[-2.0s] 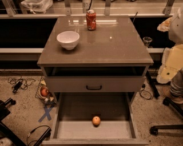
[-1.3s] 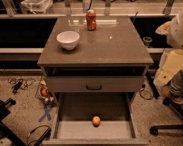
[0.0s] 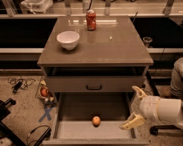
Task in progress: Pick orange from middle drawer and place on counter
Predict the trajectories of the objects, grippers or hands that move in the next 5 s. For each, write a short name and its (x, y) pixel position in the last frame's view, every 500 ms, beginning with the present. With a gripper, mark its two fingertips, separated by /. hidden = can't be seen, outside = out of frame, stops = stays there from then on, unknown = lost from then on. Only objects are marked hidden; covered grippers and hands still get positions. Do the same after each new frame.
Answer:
robot gripper with yellow fingers: (133, 87)/(120, 127) (134, 85)/(120, 124) (126, 87)/(111, 121) (115, 92)/(102, 122) (109, 99)/(98, 128) (107, 102)/(97, 130) (103, 103)/(95, 130) (100, 102)/(93, 130) (99, 104)/(93, 131) (96, 109)/(92, 131) (91, 116)/(90, 125)

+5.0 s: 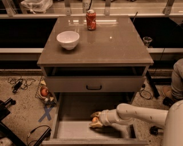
orange fruit: (96, 121) (95, 121) (94, 121) (96, 116) (103, 109) (112, 93) (122, 78) (121, 68) (121, 58) (118, 50) (112, 45)
robot gripper with yellow fingers: (91, 116)/(90, 125) (89, 117)/(88, 124) (89, 117)/(87, 124) (91, 113)/(90, 119) (97, 105)/(96, 110) (106, 89)/(104, 94) (116, 73)/(112, 78) (115, 63)/(112, 67) (115, 52)/(111, 57) (113, 44)/(109, 49) (106, 40)/(103, 45)

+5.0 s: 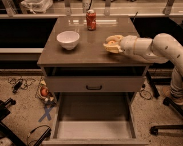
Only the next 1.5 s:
robot gripper with yellow fingers: (106, 40)/(103, 45) (105, 40)/(102, 46) (104, 39)/(101, 46) (104, 39)/(100, 47)

